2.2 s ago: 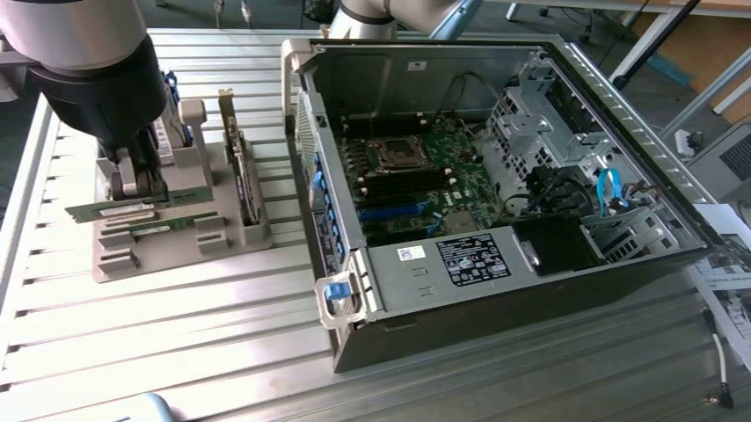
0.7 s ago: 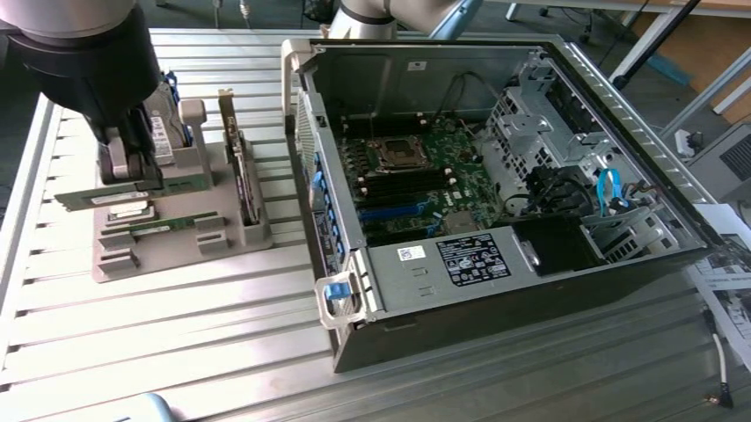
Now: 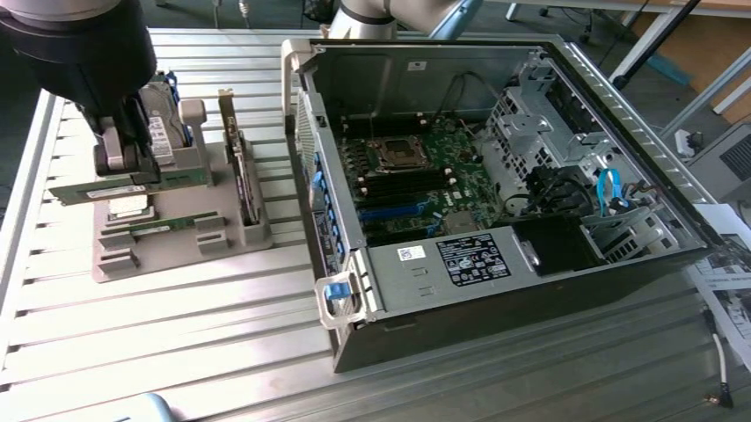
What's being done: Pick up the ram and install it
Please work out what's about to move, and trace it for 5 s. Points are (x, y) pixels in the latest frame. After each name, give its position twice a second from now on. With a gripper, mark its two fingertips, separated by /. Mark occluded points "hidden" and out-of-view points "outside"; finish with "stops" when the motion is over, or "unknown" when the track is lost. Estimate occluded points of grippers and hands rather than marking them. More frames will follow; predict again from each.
green RAM stick: (128, 185) (126, 182) (123, 177) (120, 172) (117, 166) (115, 162) (112, 157) (109, 153) (107, 148) (104, 144) (102, 140)
gripper: (149, 176)/(149, 177) (147, 171)/(147, 173) (145, 166)/(145, 168) (142, 160)/(142, 162) (140, 155)/(140, 157) (138, 151)/(138, 152) (136, 145)/(136, 146) (133, 139)/(133, 140) (131, 132)/(131, 134) (128, 127)/(128, 128) (128, 125)/(128, 127)

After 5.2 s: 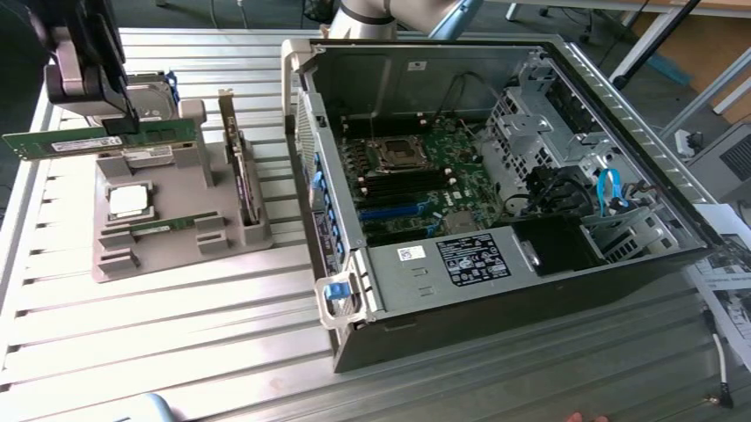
green RAM stick: (101, 138) (106, 138) (111, 138) (116, 137) (125, 137) (134, 136) (144, 136) (154, 136) (169, 136) (182, 135) (195, 135)
gripper: (128, 125)/(128, 127) (129, 125)/(129, 127) (134, 125)/(134, 127) (142, 125)/(142, 126) (151, 124)/(152, 126) (160, 124)/(160, 125) (170, 124)/(171, 125) (182, 124)/(182, 126) (194, 124)/(194, 126) (208, 124)/(208, 126) (220, 124)/(221, 126)

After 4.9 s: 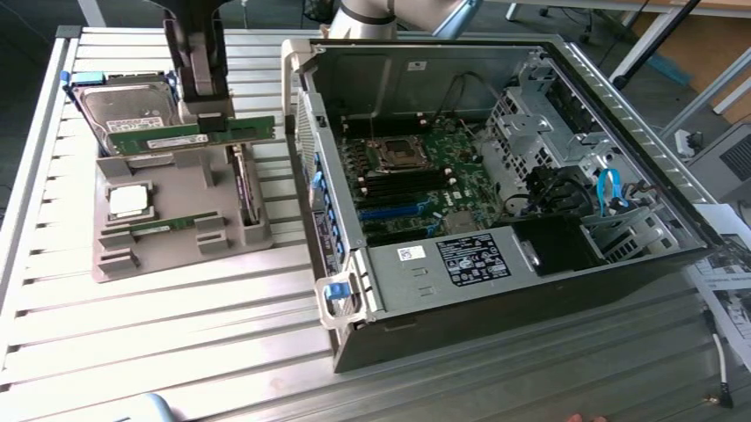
green RAM stick: (192, 135) (206, 135) (219, 135) (234, 135) (248, 135) (262, 135) (276, 135) (290, 135) (305, 135) (319, 136) (333, 136)
gripper: (218, 124)/(218, 126) (230, 124)/(230, 126) (244, 124)/(245, 126) (257, 124)/(257, 126) (270, 124)/(271, 126) (286, 125)/(286, 126) (303, 125)/(303, 126) (316, 125)/(316, 127) (329, 126)/(329, 127) (342, 126)/(343, 127) (355, 126)/(355, 128)

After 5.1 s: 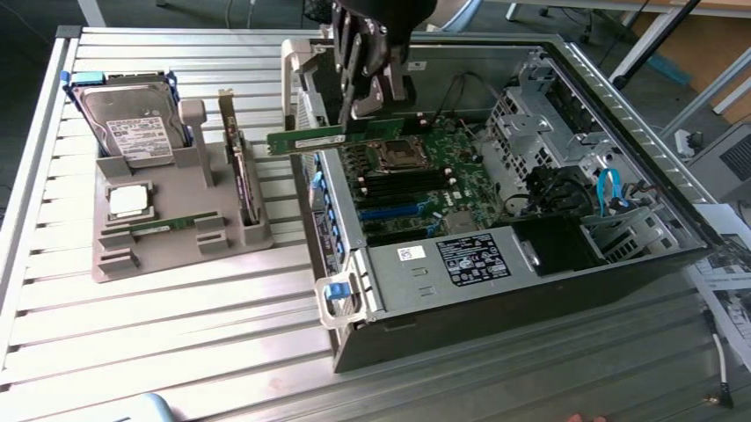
green RAM stick: (336, 136) (352, 136) (367, 137) (383, 137) (397, 137) (408, 138) (420, 138) (432, 138) (443, 139) (454, 140) (466, 141)
gripper: (358, 126)/(358, 128) (370, 127)/(371, 128) (384, 127)/(385, 129) (397, 128)/(398, 129) (413, 129)/(414, 130) (426, 129)/(427, 130) (439, 130)/(440, 131) (451, 130)/(451, 132) (461, 131)/(462, 132) (474, 132)/(475, 133) (485, 132)/(486, 133)

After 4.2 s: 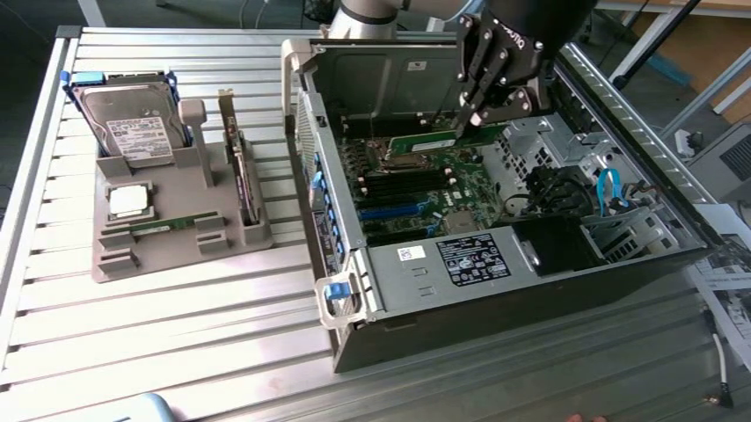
green RAM stick: (447, 140) (459, 140) (469, 141) (476, 142) stops
gripper: (468, 131)/(468, 133) (479, 132)/(479, 133) (491, 132)/(492, 134) stops

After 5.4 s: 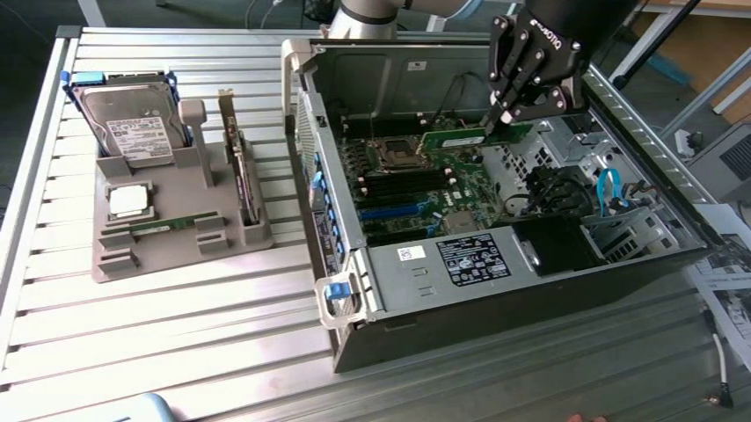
green RAM stick: (475, 136) (473, 131) (470, 126) (466, 122) (464, 118) (460, 115) (458, 110) (455, 108) stops
gripper: (494, 129)/(494, 130) (491, 124)/(491, 126) (486, 118)/(487, 119) (484, 114)/(484, 115) (481, 111)/(482, 112) (479, 108)/(480, 109) (475, 103)/(476, 104) (473, 100)/(474, 101) stops

